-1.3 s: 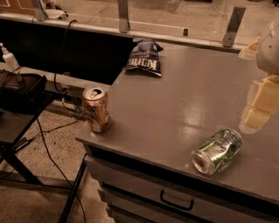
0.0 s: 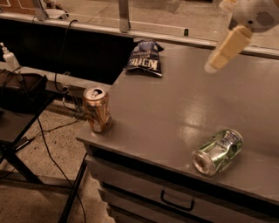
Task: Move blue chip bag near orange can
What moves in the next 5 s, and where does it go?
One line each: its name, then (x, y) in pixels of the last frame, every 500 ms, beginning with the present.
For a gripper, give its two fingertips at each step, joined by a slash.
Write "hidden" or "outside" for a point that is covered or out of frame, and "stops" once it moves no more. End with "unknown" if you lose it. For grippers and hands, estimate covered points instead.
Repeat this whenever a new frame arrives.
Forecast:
blue chip bag: (144, 57) (144, 57) (144, 57) (144, 57) (144, 57) (144, 57) (143, 56) (144, 54) (150, 53) (159, 51) (172, 51)
robot gripper: (210, 70)/(221, 5) (190, 61)/(202, 16) (170, 53)/(184, 26) (155, 49)/(168, 35) (150, 54)/(161, 39) (144, 60)/(153, 44) (142, 63)/(148, 49) (143, 61)/(147, 54) (149, 60)/(152, 55) (158, 58)/(161, 54) (173, 59)/(175, 55)

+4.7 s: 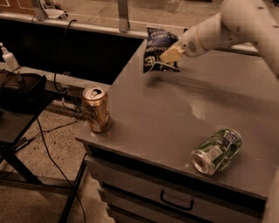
blue chip bag: (161, 51) (173, 52) (169, 61) (161, 71) (152, 82) (145, 89) (144, 88) (142, 88) (139, 96) stops
robot gripper: (161, 58)/(163, 54) (176, 62)/(178, 57) (176, 71)/(178, 65) (171, 81)/(172, 73) (164, 90)/(164, 81) (158, 95)/(157, 86) (155, 94)/(155, 85) (153, 93)/(153, 84) (155, 103)/(146, 78) (166, 106)/(148, 65) (169, 104)/(151, 59)

